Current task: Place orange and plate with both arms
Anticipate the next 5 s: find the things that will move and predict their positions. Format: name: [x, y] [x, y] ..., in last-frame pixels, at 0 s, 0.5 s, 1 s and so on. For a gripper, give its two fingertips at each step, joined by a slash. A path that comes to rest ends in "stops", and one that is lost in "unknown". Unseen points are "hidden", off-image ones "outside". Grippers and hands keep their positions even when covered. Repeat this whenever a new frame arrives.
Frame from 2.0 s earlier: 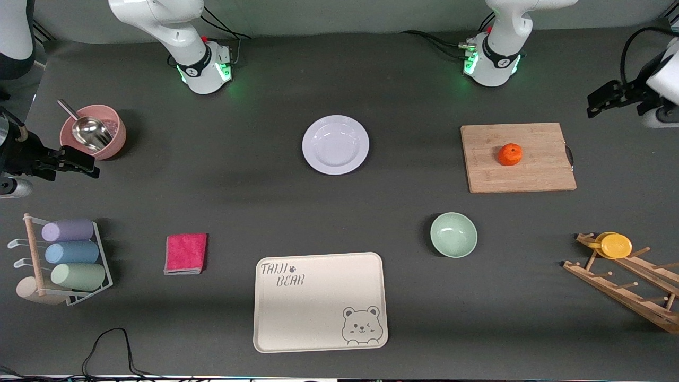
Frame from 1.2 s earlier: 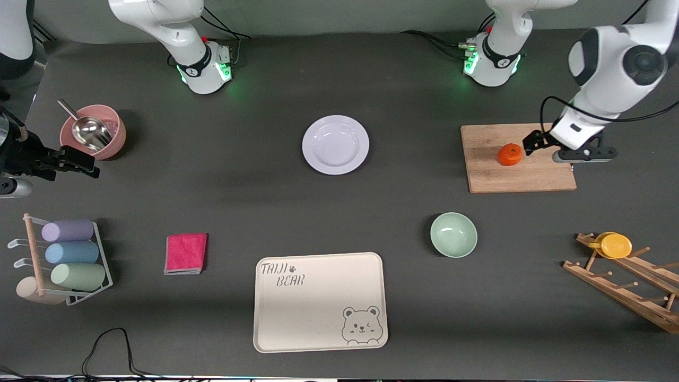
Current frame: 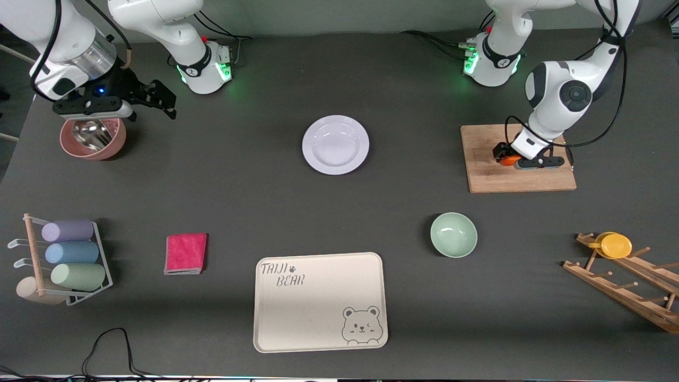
orange: [510, 155] [513, 155] [528, 154] [494, 125] [397, 111] hidden hidden hidden hidden [334, 143] [335, 143]
robot's left gripper: [498, 159]/[524, 158] [502, 161]/[521, 160] [522, 164]/[544, 160] [490, 133]/[514, 124] [377, 121]/[399, 113] [334, 138]/[353, 132] [327, 149]/[344, 144] [322, 151]/[347, 143] [355, 171]/[383, 160] [480, 193]/[516, 183] [562, 198]/[600, 186]
robot's right gripper: [136, 119]/[173, 117] [153, 111]/[186, 107] [178, 117]/[203, 106] [221, 129]/[234, 114] [243, 145]/[247, 131] [251, 149]/[254, 138] [253, 150]/[256, 140] [255, 150]/[258, 142] [258, 149]/[259, 145] [259, 152]/[260, 148] [283, 155]/[284, 150]

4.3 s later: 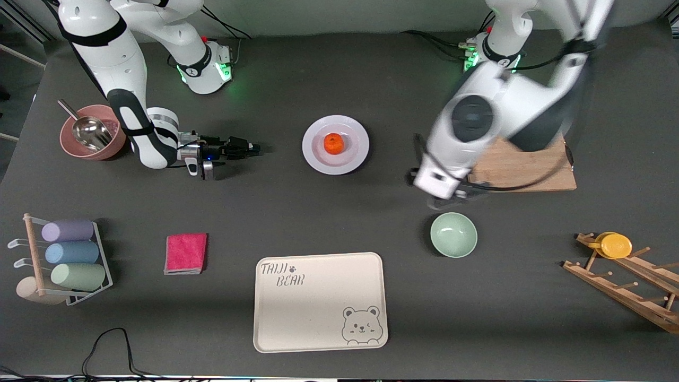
orange: [334, 143] [335, 143] [335, 143] [336, 143] [339, 144] [342, 149] [341, 154] [334, 172] [323, 233] [331, 273] [332, 281]
pale lavender plate: [335, 144] [336, 144] [337, 144] [338, 144] [339, 144] [342, 148] [341, 153] [334, 172] [323, 233] [331, 273] [332, 281]
robot's left gripper: [418, 182]/[451, 172] [545, 199]/[582, 187] [569, 197]/[607, 185] [589, 175]/[631, 169] [599, 149]/[645, 144] [595, 129]/[641, 125] [590, 108]/[634, 106] [584, 118]/[628, 115] stops
robot's right gripper: [259, 152]/[260, 148] [267, 155]/[269, 151] [298, 155]/[300, 150] [310, 155]/[313, 151] [312, 153]/[313, 152] [315, 156]/[315, 156] [310, 158]/[310, 157] [298, 177]/[298, 177] [284, 241]/[284, 241] [292, 281]/[292, 280] [295, 287]/[296, 287]

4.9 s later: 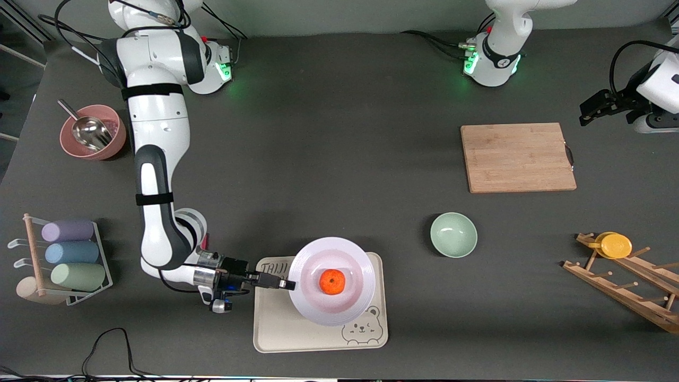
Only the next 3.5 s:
robot's right gripper: [295, 287]/[295, 287] [298, 286]/[298, 286] [297, 285]/[298, 285] [294, 286]/[296, 283] [273, 285]/[280, 282] [211, 274]/[229, 266] [117, 229]/[147, 220] [65, 180]/[104, 172]

